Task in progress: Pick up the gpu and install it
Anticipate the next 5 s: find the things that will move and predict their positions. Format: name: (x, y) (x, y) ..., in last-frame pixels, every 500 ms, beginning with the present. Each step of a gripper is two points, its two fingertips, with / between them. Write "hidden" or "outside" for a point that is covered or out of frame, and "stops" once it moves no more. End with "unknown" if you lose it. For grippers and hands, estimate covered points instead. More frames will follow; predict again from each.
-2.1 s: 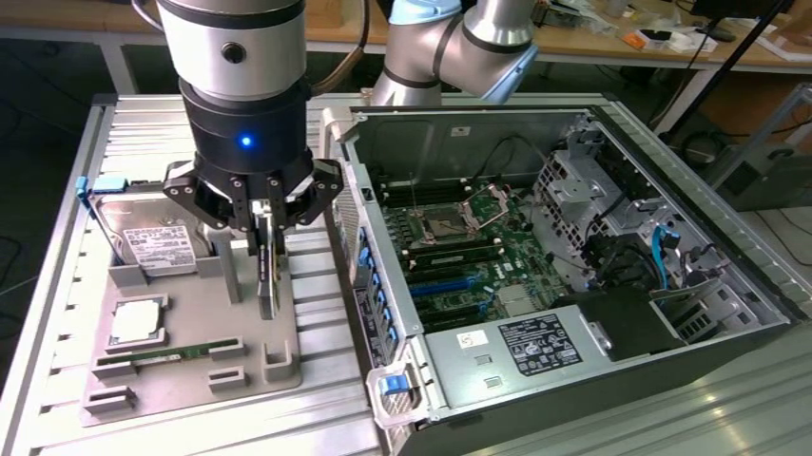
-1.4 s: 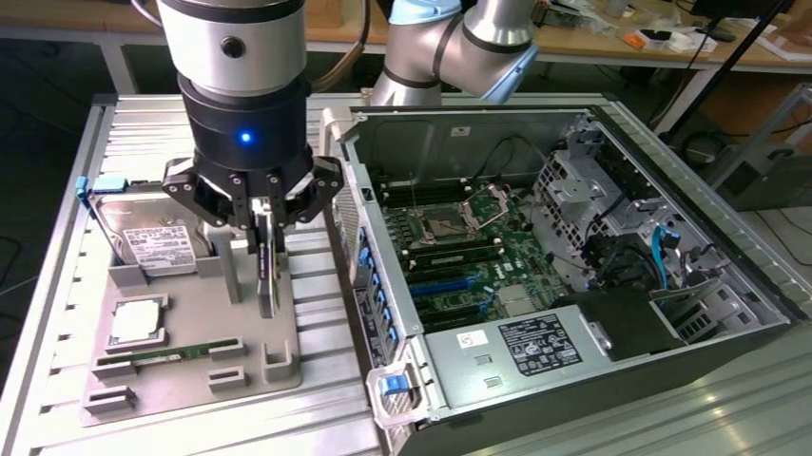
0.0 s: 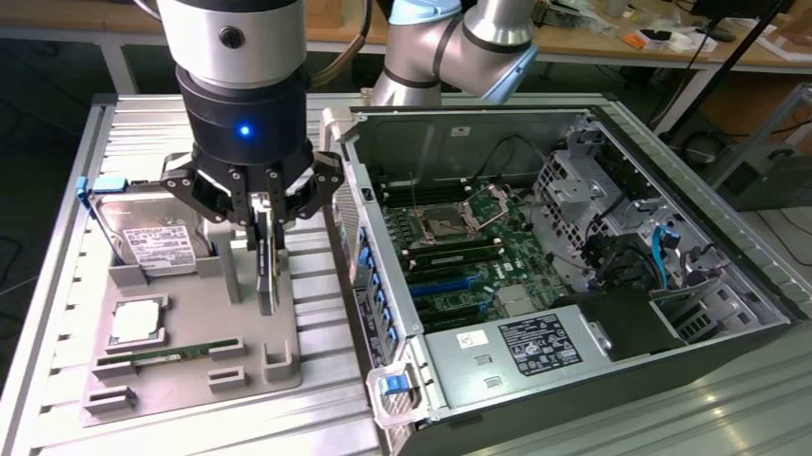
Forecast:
slim graphics card: (265, 253) (265, 252) (265, 251) (265, 250) (265, 247) (264, 244) (264, 241) (263, 237) (263, 232) (263, 228) (262, 225)
gripper: (277, 241)/(257, 242) (277, 240)/(257, 241) (277, 239)/(257, 241) (277, 238)/(257, 239) (276, 235)/(256, 236) (276, 233)/(256, 234) (276, 229)/(256, 230) (276, 225)/(255, 226) (275, 221)/(254, 222) (275, 217)/(254, 218) (274, 213)/(253, 214)

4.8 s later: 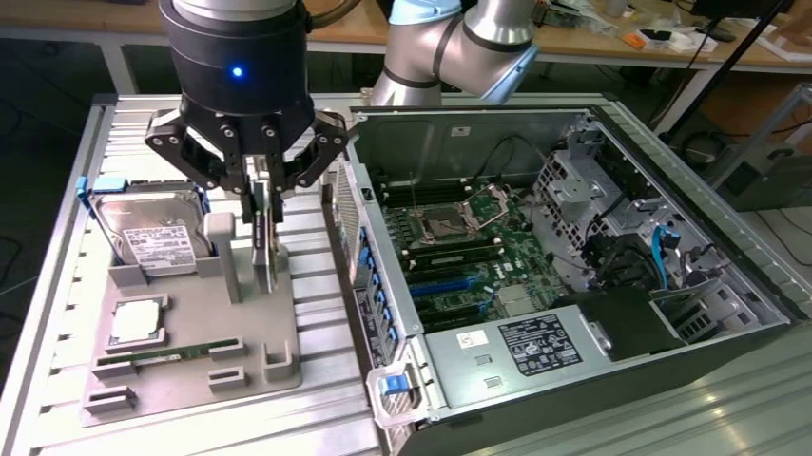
slim graphics card: (263, 225) (262, 224) (262, 222) (262, 221) (261, 219) (261, 216) (261, 214) (261, 211) (260, 208) (260, 205) (260, 201)
gripper: (275, 214)/(253, 215) (274, 211)/(253, 211) (274, 209)/(253, 210) (274, 209)/(253, 210) (274, 207)/(253, 208) (274, 206)/(252, 207) (274, 205)/(252, 206) (274, 201)/(252, 202) (273, 198)/(251, 199) (273, 194)/(251, 195) (273, 191)/(250, 192)

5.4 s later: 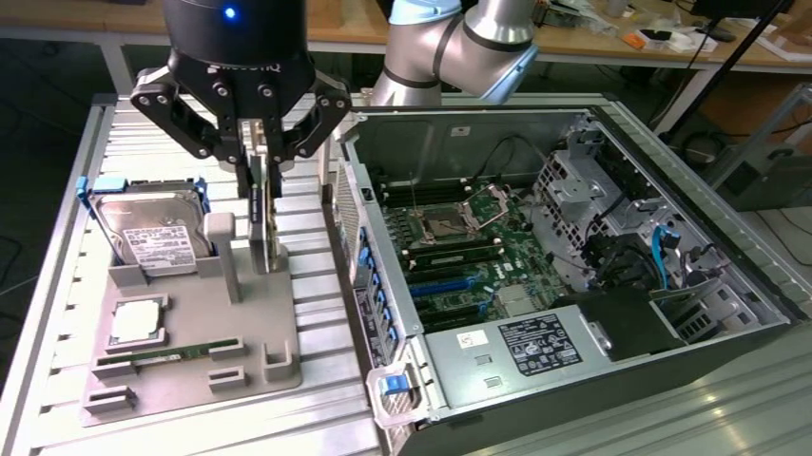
slim graphics card: (260, 199) (259, 196) (258, 193) (258, 189) (257, 185) (257, 181) (262, 181) (265, 181) (267, 181) stops
gripper: (273, 189)/(250, 190) (272, 187)/(249, 187) (272, 184)/(249, 184) (272, 180)/(248, 180) (271, 173)/(247, 174) (271, 171)/(247, 171) (275, 170)/(252, 171) (279, 170)/(256, 170) stops

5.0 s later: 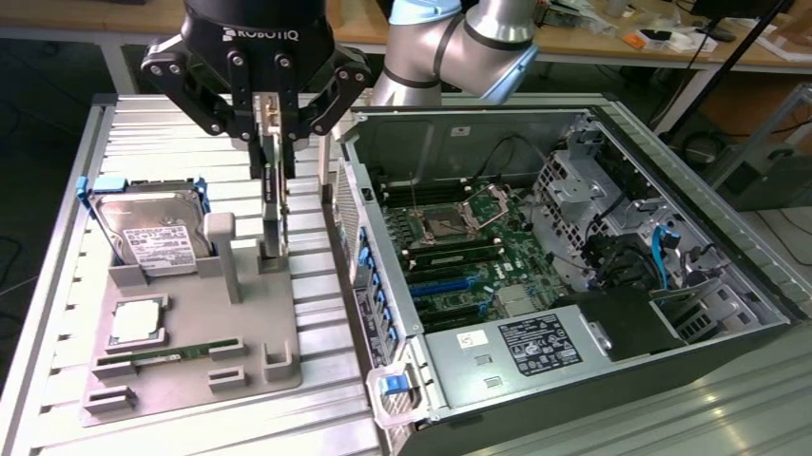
slim graphics card: (272, 181) (274, 181) (275, 181) (276, 180) (278, 180) (285, 180) (291, 179) (298, 179) (304, 179) (309, 178) (313, 177)
gripper: (285, 170)/(262, 170) (288, 170)/(265, 170) (288, 170)/(265, 170) (288, 170)/(265, 170) (291, 169)/(268, 170) (299, 169)/(276, 169) (306, 168)/(283, 169) (310, 168)/(287, 169) (316, 168)/(293, 168) (319, 167)/(296, 168) (322, 167)/(300, 168)

